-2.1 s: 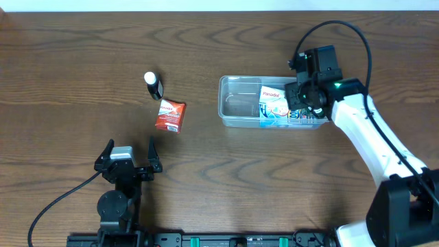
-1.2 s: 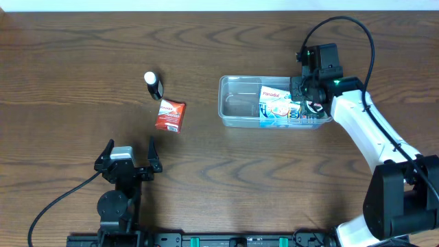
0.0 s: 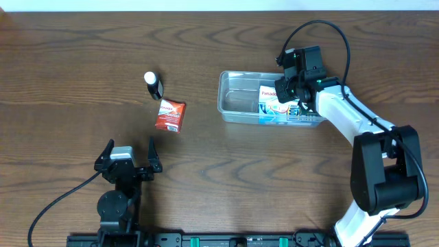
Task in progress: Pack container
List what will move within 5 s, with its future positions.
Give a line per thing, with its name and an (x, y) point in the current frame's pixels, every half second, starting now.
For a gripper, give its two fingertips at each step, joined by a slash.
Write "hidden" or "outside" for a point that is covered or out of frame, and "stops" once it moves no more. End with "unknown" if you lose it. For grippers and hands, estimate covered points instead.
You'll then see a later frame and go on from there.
robot's right gripper: (282, 85)/(282, 85) (280, 85)/(281, 85) (264, 77)/(264, 77) (253, 82)/(253, 82) (249, 93)/(249, 93) (254, 97)/(254, 97) (256, 98)/(256, 98) (259, 93)/(259, 93) (322, 61)/(343, 61) (388, 72)/(424, 85) (393, 73)/(429, 87)

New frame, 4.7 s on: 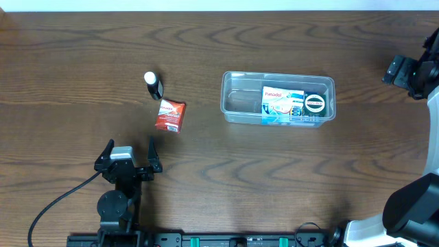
small red Panadol box: (171, 115) (171, 115) (171, 115) (171, 115) (171, 115) (171, 115) (171, 115) (171, 116) (174, 112) (183, 103) (207, 84)
robot's left gripper: (113, 140)/(150, 138) (112, 139)/(150, 137) (108, 121)/(149, 122) (137, 106)/(169, 107) (152, 110)/(182, 114) (151, 108)/(181, 114) (154, 112)/(183, 118) (157, 117)/(184, 123) (162, 117)/(179, 121) (167, 109)/(185, 113) (200, 88)/(220, 92)

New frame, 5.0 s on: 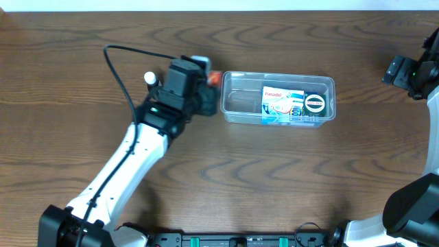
clear plastic container: (278, 99) (278, 99) (278, 99) (278, 99) (273, 100) (263, 102) stops
white and blue Panadol box: (283, 106) (283, 106) (283, 106) (283, 106) (278, 106) (268, 108) stops
dark green box with round white label: (315, 105) (315, 105) (315, 105) (315, 105) (310, 106) (300, 107) stops
small red Panadol box: (207, 84) (248, 80) (248, 90) (244, 94) (240, 98) (233, 102) (233, 102) hidden (233, 104) stops
robot's left gripper: (200, 88)/(220, 92) (240, 85)/(260, 89) (241, 93)/(260, 96) (235, 94)/(254, 97) (229, 95)/(247, 99) (216, 99)/(235, 102) (216, 94)/(236, 98) (226, 85)/(247, 88) (227, 91)/(246, 94) (224, 98)/(243, 100) (223, 99)/(242, 101)

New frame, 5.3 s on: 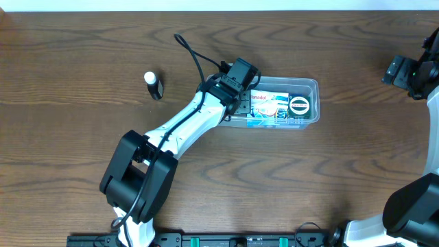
robot's left gripper: (226, 101)/(245, 102) (226, 101)/(245, 102) (224, 102)/(247, 102) (224, 101)/(247, 102) (187, 74)/(216, 75) (126, 60)/(159, 58) (135, 71)/(165, 72) (141, 77)/(165, 78) (146, 79)/(161, 79) (149, 80)/(158, 80) (148, 80)/(157, 80)

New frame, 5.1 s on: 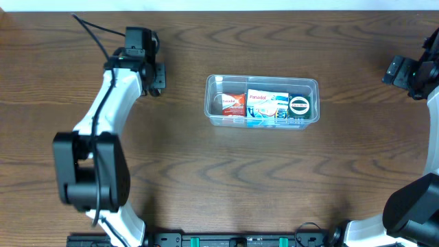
dark bottle with white cap: (152, 82) hidden hidden hidden (214, 101) stops
robot's left gripper: (147, 77)/(156, 77) (170, 70)/(180, 71) (201, 82)/(211, 84) (212, 88)/(222, 90) (213, 97)/(222, 100) (212, 97)/(221, 99) (210, 95)/(223, 98) (208, 94)/(225, 98) (195, 74)/(217, 78) (114, 63)/(152, 57) (106, 64)/(144, 56)

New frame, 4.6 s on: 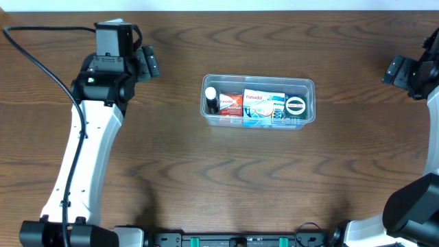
robot's right gripper: (392, 73)/(429, 88) (392, 73)/(429, 88) (392, 73)/(429, 88) (392, 73)/(429, 88) (399, 66)/(438, 81) (397, 75)/outside (414, 181)/outside (377, 182)/(429, 183) (353, 139)/(398, 139) (330, 129)/(369, 129) (320, 134)/(359, 130)

